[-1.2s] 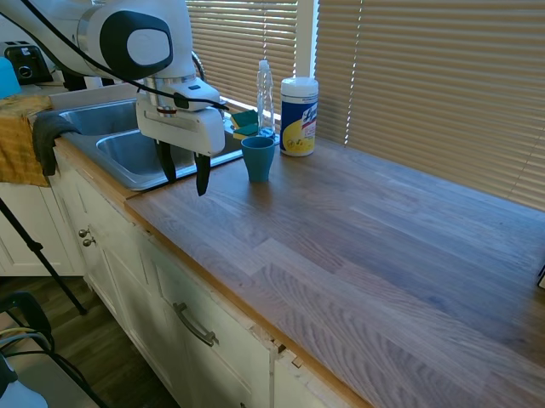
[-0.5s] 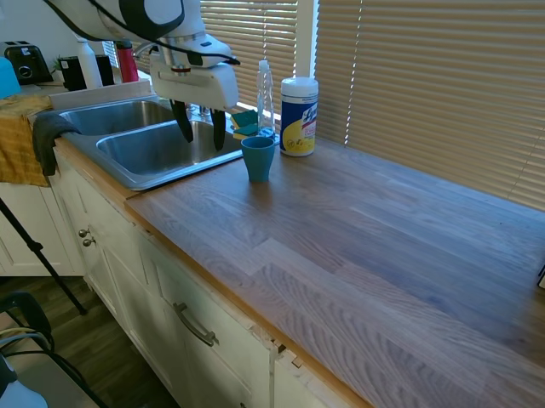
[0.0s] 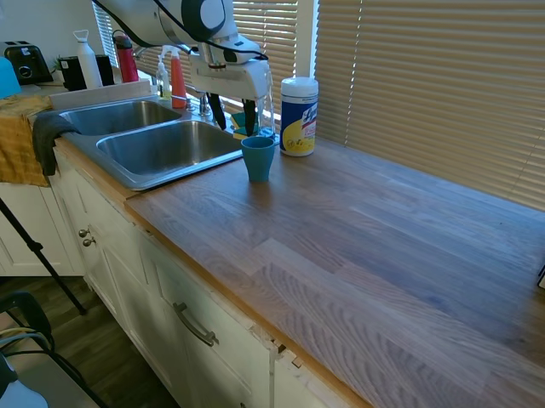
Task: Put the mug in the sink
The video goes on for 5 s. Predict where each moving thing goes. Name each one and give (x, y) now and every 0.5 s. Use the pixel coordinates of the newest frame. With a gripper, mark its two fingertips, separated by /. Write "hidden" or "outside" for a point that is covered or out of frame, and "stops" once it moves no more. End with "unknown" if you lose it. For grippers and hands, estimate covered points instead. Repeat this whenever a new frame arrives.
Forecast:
teal cup: (258, 158) (258, 158) (258, 158) (258, 158) (253, 155) (223, 134) (202, 142) hidden hidden hidden hidden
gripper: (251, 135)/(227, 129) (259, 156)/(236, 150) (257, 159)/(237, 154) (254, 159)/(243, 156) (248, 153)/(245, 153) (212, 128)/(212, 128) (188, 137)/(188, 137) (196, 166)/(196, 166) (197, 180)/(197, 180) (197, 184)/(197, 183) (200, 180)/(195, 179)

